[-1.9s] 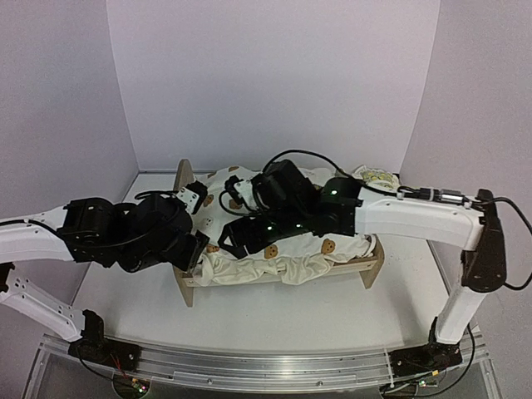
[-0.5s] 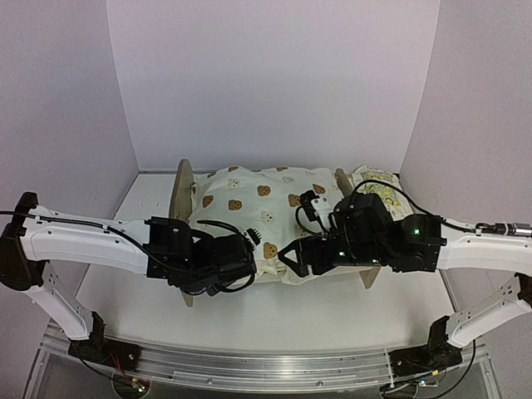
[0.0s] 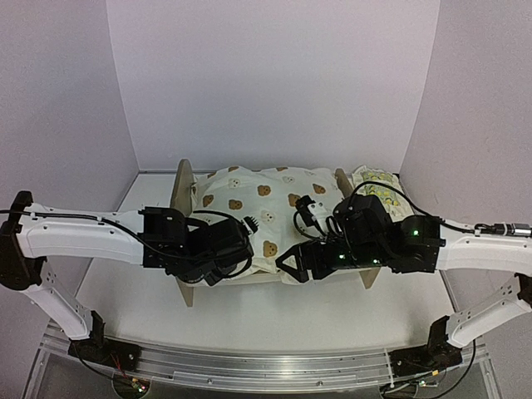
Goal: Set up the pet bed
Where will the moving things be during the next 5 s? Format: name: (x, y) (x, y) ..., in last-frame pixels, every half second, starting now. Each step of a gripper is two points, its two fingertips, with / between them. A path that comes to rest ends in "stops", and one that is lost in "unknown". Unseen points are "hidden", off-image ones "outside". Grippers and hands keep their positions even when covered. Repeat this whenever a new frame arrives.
cream bear-print cushion with ties: (278, 222) (282, 219) (283, 219) (284, 219) (284, 219) (284, 219) (285, 217) (287, 212) (286, 209) (288, 205) (290, 201)
robot's left gripper: (219, 251)/(219, 251) (222, 221)/(222, 221) (225, 216)/(225, 216) (226, 217)/(226, 217) (225, 219)/(225, 219) (224, 219)/(224, 219) (224, 216)/(224, 216) (227, 208)/(227, 208) (226, 204)/(226, 204) (228, 195)/(228, 195) (226, 181)/(226, 181)
robot's right gripper: (278, 262)/(301, 253) (232, 305)/(247, 290) (215, 300)/(226, 286) (196, 285)/(207, 270) (194, 271)/(203, 261) (199, 271)/(199, 270) (202, 271)/(202, 271) (211, 280)/(212, 280) (204, 286)/(205, 286) (200, 281)/(200, 281) (202, 271)/(202, 271)

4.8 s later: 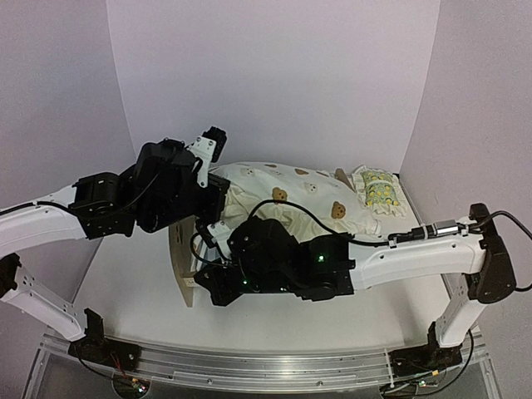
cream bear-print cushion with ties: (290, 202) (291, 199) (292, 196) (283, 202) (279, 213) (277, 223) (276, 228) stops
robot's left gripper: (227, 186)/(227, 186) (227, 178)/(227, 178) (225, 167)/(225, 167) (211, 174)/(211, 174) (211, 208)/(211, 208) (207, 227)/(207, 227) (202, 246)/(203, 247) (197, 246)/(216, 256) (186, 231)/(222, 247) (160, 231)/(193, 241) (157, 236)/(185, 243)
robot's right gripper: (198, 273)/(198, 273) (202, 268)/(202, 268) (200, 261)/(200, 261) (185, 277)/(196, 272) (206, 256)/(231, 243) (230, 300)/(246, 282) (235, 303)/(251, 286) (244, 292)/(262, 276) (240, 304)/(256, 286) (208, 302)/(216, 289) (203, 272)/(212, 264)

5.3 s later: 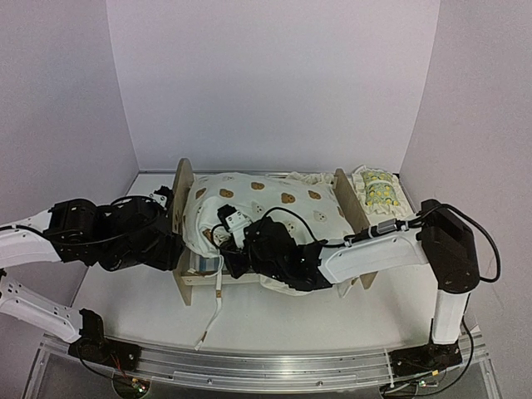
wooden pet bed frame: (275, 232) (277, 231) (284, 230) (291, 230) (294, 231) (297, 232) (298, 231) (300, 230) (302, 229) stops
cream bear-print cushion with ties: (274, 225) (275, 227) (280, 227) (286, 228) (288, 230) (290, 231) (292, 229) (294, 229) (296, 228) stops
robot's left gripper: (159, 240)/(183, 248) (171, 252)/(185, 256) (180, 248)/(185, 249) (189, 247)/(194, 248) (189, 247)/(194, 249) (189, 247)/(194, 248) (190, 241)/(195, 242) (192, 239)/(197, 240) (198, 235)/(202, 236) (196, 231)/(201, 233) (196, 225)/(200, 227)
robot's right gripper: (217, 247)/(227, 241) (216, 262)/(227, 254) (234, 267)/(251, 252) (217, 334)/(224, 314) (199, 316)/(208, 300) (201, 296)/(213, 282) (193, 298)/(214, 274) (214, 300)/(229, 283) (207, 284)/(221, 271) (208, 275)/(221, 265) (205, 269)/(214, 263)

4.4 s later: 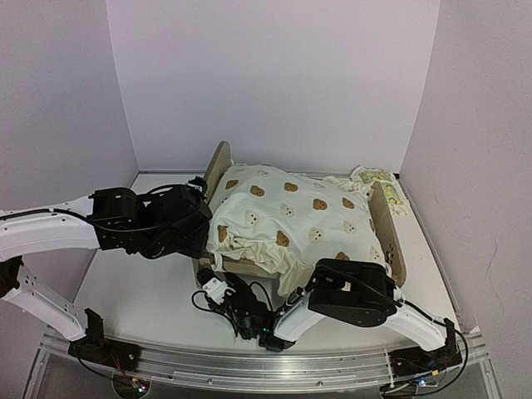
wooden pet bed frame: (303, 229) (303, 228) (303, 227) (305, 228) (309, 231) (311, 238) (311, 239) (311, 239) (308, 242) (304, 246) (302, 249)
cream bear-print cushion with ties: (298, 227) (299, 226) (300, 226) (301, 227) (303, 230) (303, 236) (303, 237) (303, 237) (303, 239) (302, 242) (301, 244)
robot's left gripper: (197, 232)/(201, 233) (196, 226)/(200, 228) (197, 224)/(201, 225) (201, 228)/(205, 229) (204, 230)/(208, 232) (204, 243)/(208, 244) (203, 244)/(210, 246) (189, 250)/(213, 257) (179, 250)/(206, 258) (177, 254)/(207, 262) (179, 252)/(208, 258)
robot's right gripper: (208, 277)/(221, 266) (205, 269)/(215, 262) (207, 266)/(207, 266) (217, 278)/(217, 278) (208, 302)/(208, 302) (211, 311)/(211, 311) (214, 314)/(214, 314) (210, 313)/(210, 313) (197, 305)/(197, 305) (188, 292)/(188, 292) (192, 284)/(192, 284)

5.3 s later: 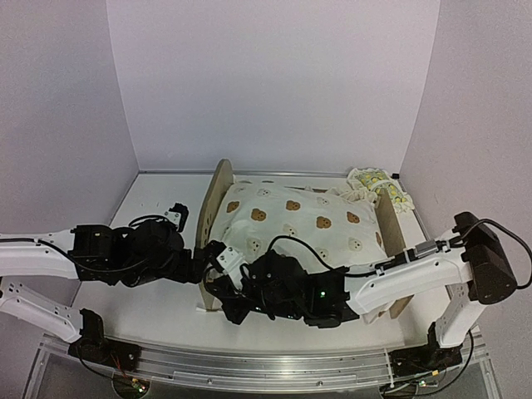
wooden pet bed frame: (302, 249) (302, 249) (308, 248) (313, 248) stops
cream bear-print cushion with ties: (301, 244) (301, 245) (305, 244) (310, 243) stops
robot's left gripper: (175, 253)/(208, 260) (175, 262)/(207, 271) (188, 238)/(211, 245) (210, 231)/(212, 231) (218, 227)/(223, 229) (192, 230)/(217, 236) (176, 258)/(201, 265) (181, 280)/(200, 287) (185, 301)/(203, 309) (186, 312)/(203, 319) (193, 312)/(204, 316)
robot's right gripper: (208, 286)/(208, 286) (228, 322)/(228, 322) (231, 338)/(231, 338) (229, 345)/(229, 345) (216, 343)/(216, 343) (210, 346)/(215, 341) (228, 363)/(245, 342) (239, 330)/(255, 312) (239, 318)/(255, 303) (243, 311)/(258, 297) (241, 309)/(256, 296)

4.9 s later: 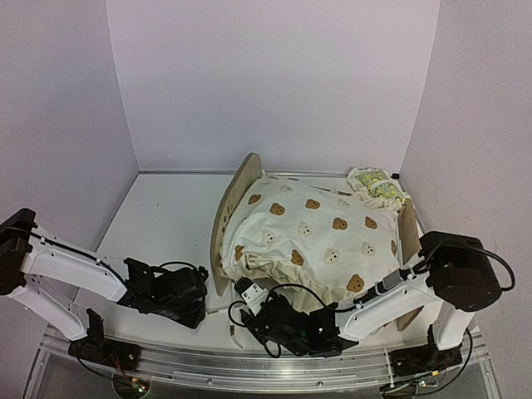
wooden pet bed frame: (318, 248) (318, 248) (318, 248) (321, 246) (326, 245) (330, 244) (335, 242) (337, 241) stops
cream bear-print cushion with ties: (313, 243) (313, 243) (313, 243) (317, 241) (321, 239) (325, 238) (330, 236) (332, 236) stops
robot's left gripper: (192, 312)/(204, 317) (201, 311)/(201, 311) (199, 309)/(199, 309) (203, 305)/(203, 305) (222, 294)/(222, 294) (228, 292)/(228, 292) (235, 290)/(235, 290) (236, 292)/(236, 292) (236, 292)/(236, 292) (237, 292)/(237, 292) (232, 289)/(232, 289)
robot's right gripper: (242, 310)/(258, 296) (235, 301)/(251, 287) (231, 295)/(241, 286) (237, 288)/(238, 288) (239, 296)/(241, 294) (242, 315)/(251, 302) (263, 298)/(269, 289) (260, 287)/(263, 283) (275, 283)/(282, 275) (274, 282)/(281, 275) (266, 278)/(272, 272)

